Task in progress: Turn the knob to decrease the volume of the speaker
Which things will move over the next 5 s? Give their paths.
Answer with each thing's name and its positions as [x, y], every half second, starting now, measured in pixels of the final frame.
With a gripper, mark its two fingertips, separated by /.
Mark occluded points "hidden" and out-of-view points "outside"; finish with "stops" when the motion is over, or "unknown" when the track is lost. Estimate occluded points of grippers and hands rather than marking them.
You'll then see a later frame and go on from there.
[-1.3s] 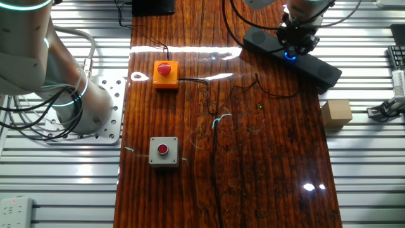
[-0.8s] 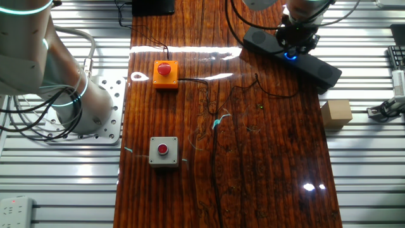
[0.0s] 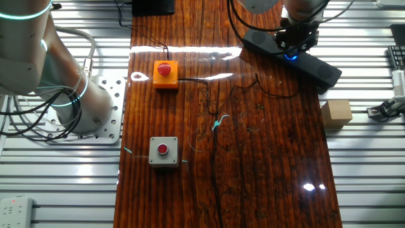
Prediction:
gripper: [287, 54]/[295, 55] [287, 55]/[295, 54] [288, 55]/[295, 54] [288, 56]/[295, 53] [288, 56]/[294, 53] [288, 56]/[294, 53] [287, 57]/[296, 52] [284, 58]/[301, 50] [284, 56]/[304, 53] [286, 54]/[305, 60] [288, 54]/[301, 68]

